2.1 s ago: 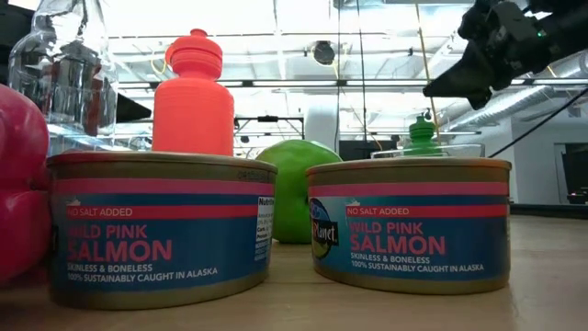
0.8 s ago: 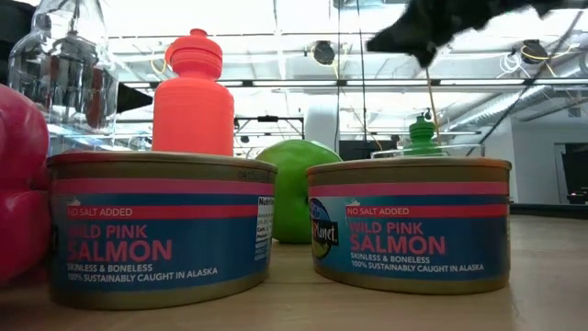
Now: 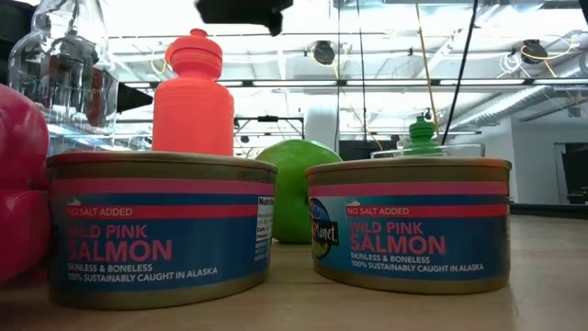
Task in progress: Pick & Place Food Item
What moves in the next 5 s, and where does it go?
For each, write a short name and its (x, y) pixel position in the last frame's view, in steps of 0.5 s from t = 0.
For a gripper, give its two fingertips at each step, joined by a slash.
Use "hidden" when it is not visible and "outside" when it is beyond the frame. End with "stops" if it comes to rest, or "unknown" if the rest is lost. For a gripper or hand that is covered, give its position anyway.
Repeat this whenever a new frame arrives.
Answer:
orange water bottle: (193, 134) (193, 134) (193, 134) (193, 134) (191, 127) (187, 110) (279, 51) (384, 45) (414, 103) (414, 150) (414, 158)
robot's right gripper: (199, 0)/(204, 10) outside (185, 8)/(190, 30) (186, 21)/(191, 41) (187, 23)/(191, 39) outside/(193, 5) outside outside (404, 50)/(407, 51) (407, 97)/(410, 98) (407, 101)/(411, 103)

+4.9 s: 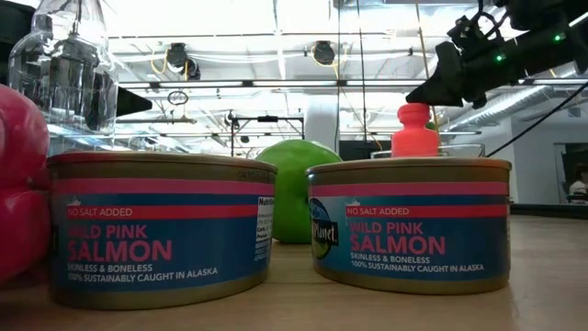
robot's right gripper: (408, 104)/(411, 106) (401, 89)/(413, 97) (384, 38)/(395, 48) (351, 33)/(360, 40) outside/(462, 10) outside/(576, 60) outside outside outside outside outside

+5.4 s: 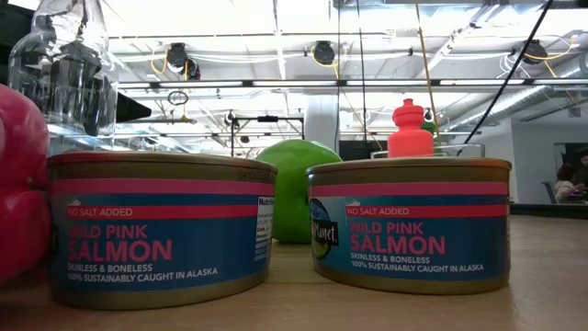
yellow-green pear: hidden (473, 78) (383, 51) (285, 73) (273, 137) hidden hidden hidden hidden hidden hidden
robot's right gripper: outside (547, 49)/(547, 49) outside (294, 45)/(294, 45) (281, 115)/(281, 115) (282, 133)/(282, 133) (289, 146)/(289, 146) (292, 151)/(292, 151) (289, 154)/(290, 156) (285, 122)/(291, 129) outside/(343, 4)

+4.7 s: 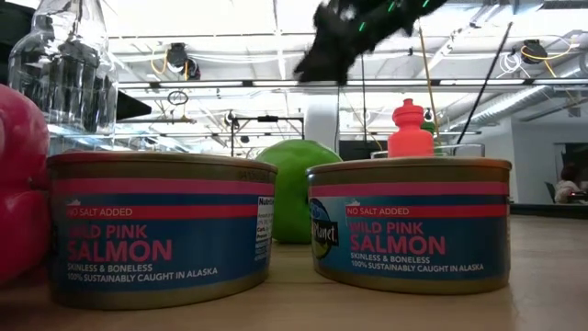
salmon can: (409, 225) (409, 225) (409, 225) (409, 225) (409, 225) (409, 225) (398, 221) (385, 215) (369, 210) (351, 209) (344, 209)
green apple: (298, 191) (298, 191) (298, 191) (298, 191) (298, 191) (298, 191) (291, 192) (282, 192) (275, 192) stops
robot's right gripper: (292, 70)/(296, 80) (387, 7)/(387, 12) (426, 61)/(426, 61) (374, 27)/(374, 27) (339, 40)/(339, 40) (386, 86)/(386, 86) (406, 140)/(406, 140) (419, 205)/(419, 205) (381, 206)/(381, 206) (368, 201)/(368, 201) (343, 185)/(343, 185)

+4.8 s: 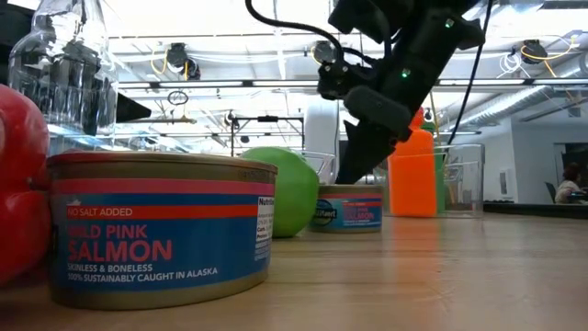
salmon can: (344, 209) (346, 209) (346, 209) (346, 209) (339, 209) (336, 208) (351, 208) (351, 194) (339, 176) (324, 174) (307, 192)
robot's right gripper: (343, 193)/(343, 193) (347, 129)/(347, 129) (390, 122)/(386, 124) (386, 171)/(369, 163) (378, 206)/(362, 193) (371, 210)/(365, 201) (382, 222)/(382, 222) (348, 159)/(348, 159) (341, 145)/(341, 145) (320, 116)/(320, 116) (299, 100)/(299, 100)

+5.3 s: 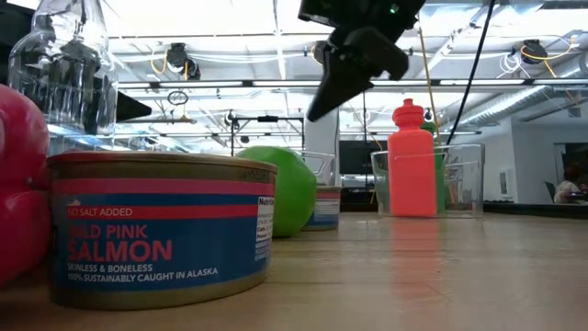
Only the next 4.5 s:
salmon can: (304, 208) (304, 208) (304, 208) (304, 208) (303, 208) (301, 208) (299, 208) (306, 205) (318, 201) (320, 196)
robot's left gripper: (151, 109)/(152, 109) (172, 41)/(172, 41) (257, 5)/(257, 5) (299, 74)/(299, 74) (288, 135)/(288, 135) (276, 154)/(277, 153) (276, 154)/(277, 153) (275, 152)/(275, 151) stops
robot's right gripper: (310, 117)/(310, 117) (339, 143)/(339, 143) (365, 172)/(365, 172) (399, 203)/(399, 203) (356, 175)/(356, 175) (335, 185)/(326, 174) (329, 202)/(323, 192) (322, 201)/(322, 201) (322, 181)/(322, 181) (321, 170)/(321, 170)

